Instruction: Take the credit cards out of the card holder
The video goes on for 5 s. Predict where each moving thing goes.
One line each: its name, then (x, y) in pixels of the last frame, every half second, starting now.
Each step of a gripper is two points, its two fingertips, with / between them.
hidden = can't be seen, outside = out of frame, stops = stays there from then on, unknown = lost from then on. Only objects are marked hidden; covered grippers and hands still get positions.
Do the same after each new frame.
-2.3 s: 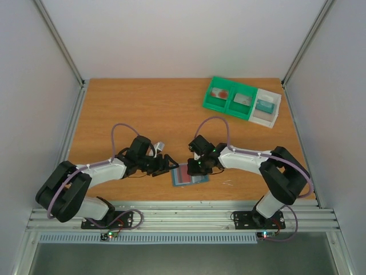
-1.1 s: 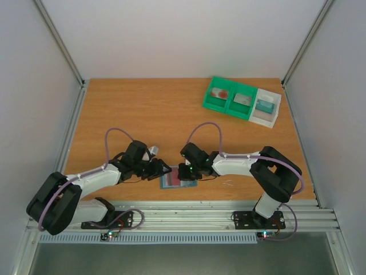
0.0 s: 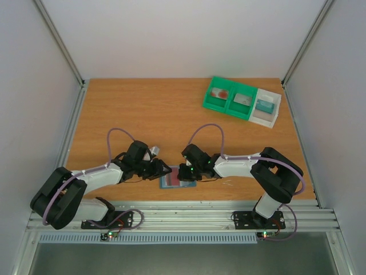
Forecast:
red and white credit card: (173, 176) (173, 176) (173, 176) (174, 176) (177, 175) (180, 175) (183, 175) stops
robot's left gripper: (166, 173)/(171, 170) (165, 174)/(171, 171) (168, 172)/(170, 171) (169, 173)/(172, 171) (172, 173)/(176, 171) (177, 171)/(181, 169) (180, 170)/(184, 167) (174, 170)/(179, 167) stops
robot's right gripper: (179, 177)/(179, 177) (178, 177)/(179, 177) (177, 177)/(179, 177) (177, 177)/(179, 177) (179, 176)/(180, 176) (187, 171)/(189, 171) (195, 169)/(198, 170) (189, 170)/(191, 170) (188, 173)/(190, 173) stops

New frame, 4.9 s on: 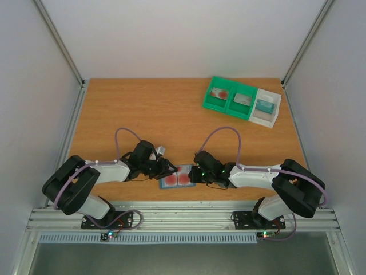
red and white credit card: (184, 176) (183, 176) (182, 175) (182, 175) (178, 176) (171, 175) (171, 166) (174, 166) (178, 175) (178, 182) (180, 178)
robot's left gripper: (172, 173)/(177, 170) (174, 172)/(178, 169) (177, 171)/(178, 170) (177, 170)/(177, 170) (173, 170)/(173, 170) (166, 169)/(166, 169) (165, 161)/(165, 161) (166, 156)/(167, 155) (167, 160)/(171, 160) (169, 173)/(171, 174) (171, 171)/(171, 171)
robot's right gripper: (189, 175)/(191, 175) (189, 175)/(190, 175) (189, 175)/(189, 175) (190, 175)/(190, 175) (190, 175)/(190, 175) (191, 176)/(192, 176) (177, 168)/(183, 170) (177, 166)/(177, 166) (184, 181)/(184, 181) (185, 187)/(185, 187) (185, 182)/(187, 180)

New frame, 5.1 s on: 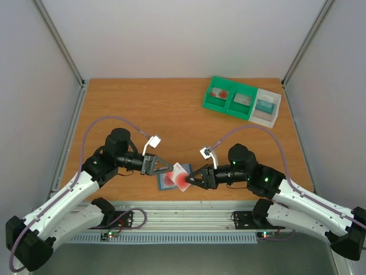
red and white credit card: (180, 177) (186, 153) (185, 150) (185, 148) (189, 139) (194, 129) (206, 115) (221, 100) (218, 91) (218, 95) (217, 95)
robot's left gripper: (172, 168)/(172, 168) (176, 148)/(176, 148) (175, 146)/(175, 146) (174, 145)/(174, 145) (170, 149)/(174, 146) (155, 148)/(168, 147) (150, 151)/(166, 154) (151, 155)/(166, 158) stops
robot's right gripper: (186, 180)/(188, 177) (188, 165)/(190, 166) (189, 160)/(189, 160) (190, 158)/(190, 158) (192, 158)/(192, 158) (198, 139)/(198, 139) (213, 122)/(213, 122) (222, 104)/(222, 104) (219, 93)/(219, 93) (218, 97)/(218, 97) (219, 95)/(220, 96)

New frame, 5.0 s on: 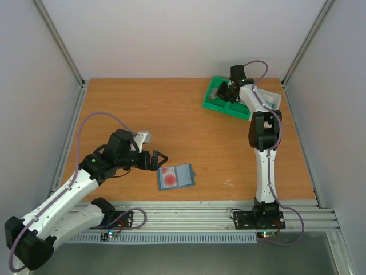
robot's left gripper: (150, 156)/(167, 159) (146, 158)/(164, 160) (146, 158)/(164, 159) (144, 162)/(160, 161) (149, 167)/(162, 165) (154, 170)/(164, 167) (159, 170)/(165, 168) (163, 174)/(164, 174) stops
robot's right gripper: (219, 96)/(220, 97) (219, 91)/(222, 94) (218, 90)/(223, 93) (212, 115)/(217, 119) (201, 141)/(207, 143) (182, 160)/(187, 161) (173, 168)/(177, 168) (175, 172)/(178, 172) (174, 175)/(177, 176) stops

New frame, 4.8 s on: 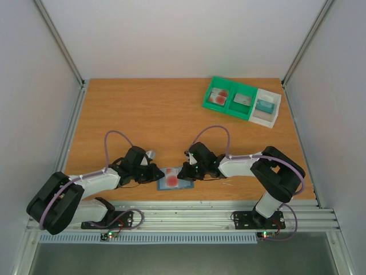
red and white credit card: (172, 178) (172, 178) (173, 177) (179, 174) (181, 169) (180, 174) (179, 177) (178, 179) (179, 175) (179, 167) (178, 148)
robot's left gripper: (162, 175)/(164, 175) (162, 176)/(163, 176) (161, 176)/(163, 175) (159, 178)/(162, 177) (163, 168)/(170, 166) (167, 162)/(172, 162) (168, 170)/(172, 170) (169, 171)/(171, 171) (171, 173)/(171, 173) (172, 162)/(172, 162) (169, 143)/(169, 143)
robot's right gripper: (178, 177)/(178, 177) (176, 177)/(176, 177) (178, 176)/(178, 176) (183, 172)/(183, 172) (187, 167)/(187, 167) (186, 171)/(186, 171) (185, 176)/(185, 176) (184, 176)/(184, 176) (183, 175)/(183, 175) (183, 163)/(187, 163) (184, 147)/(188, 151)

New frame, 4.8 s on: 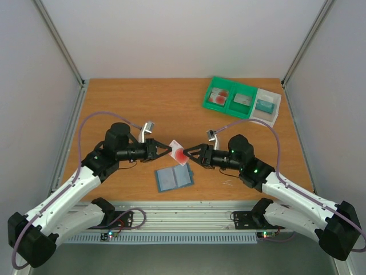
red and white credit card: (179, 153) (177, 140) (177, 137) (178, 139) (190, 124) (208, 110) (220, 100) (220, 97) (218, 99) stops
robot's left gripper: (171, 149)/(171, 149) (168, 139)/(168, 139) (167, 137)/(168, 136) (161, 145)/(168, 139) (155, 153)/(168, 150) (150, 153)/(166, 155) (149, 152)/(165, 155) (148, 153)/(164, 155) (148, 153)/(165, 156) (152, 159)/(169, 161) (153, 164)/(168, 164)
robot's right gripper: (184, 152)/(188, 155) (183, 146)/(185, 148) (184, 144)/(184, 144) (184, 147)/(184, 147) (197, 130)/(197, 130) (216, 113)/(216, 113) (223, 100)/(223, 100) (221, 97)/(221, 97) (220, 97)/(221, 98) (221, 97)/(224, 99) (217, 103)/(220, 105)

